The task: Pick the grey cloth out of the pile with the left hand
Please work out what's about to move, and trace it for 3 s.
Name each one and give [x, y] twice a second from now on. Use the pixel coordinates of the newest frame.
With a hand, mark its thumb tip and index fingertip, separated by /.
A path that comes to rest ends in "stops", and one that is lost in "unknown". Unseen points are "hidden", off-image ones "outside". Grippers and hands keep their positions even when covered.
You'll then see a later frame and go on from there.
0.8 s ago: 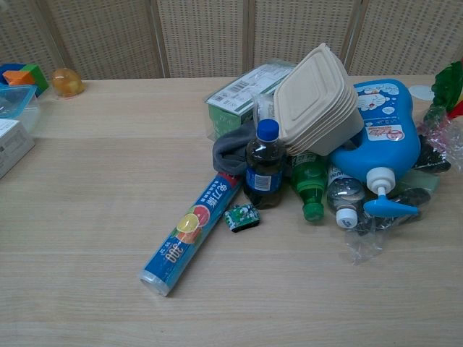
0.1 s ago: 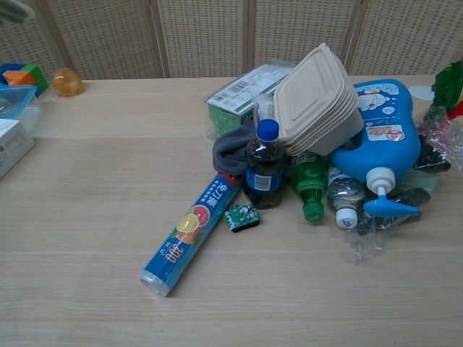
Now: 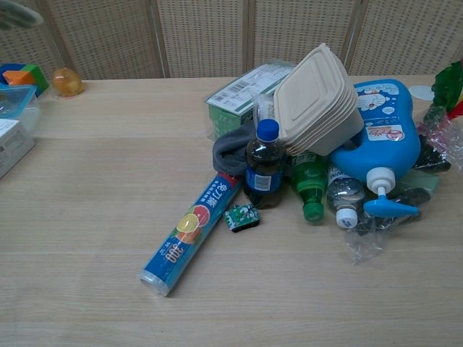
grey cloth: [244, 151] [244, 151] [244, 151] [244, 151] [242, 152] [235, 143] [220, 108]
blue plastic wrap roll: [195, 228] [195, 228] [195, 228] [195, 228] [194, 228] [188, 222] [173, 210]
five-fingered robot hand: [9, 107]/[42, 20] [66, 131]/[107, 62] [149, 160]/[186, 100] [187, 168]/[216, 117] [211, 170]/[236, 131] [208, 152]/[224, 123] [187, 101]/[198, 72]

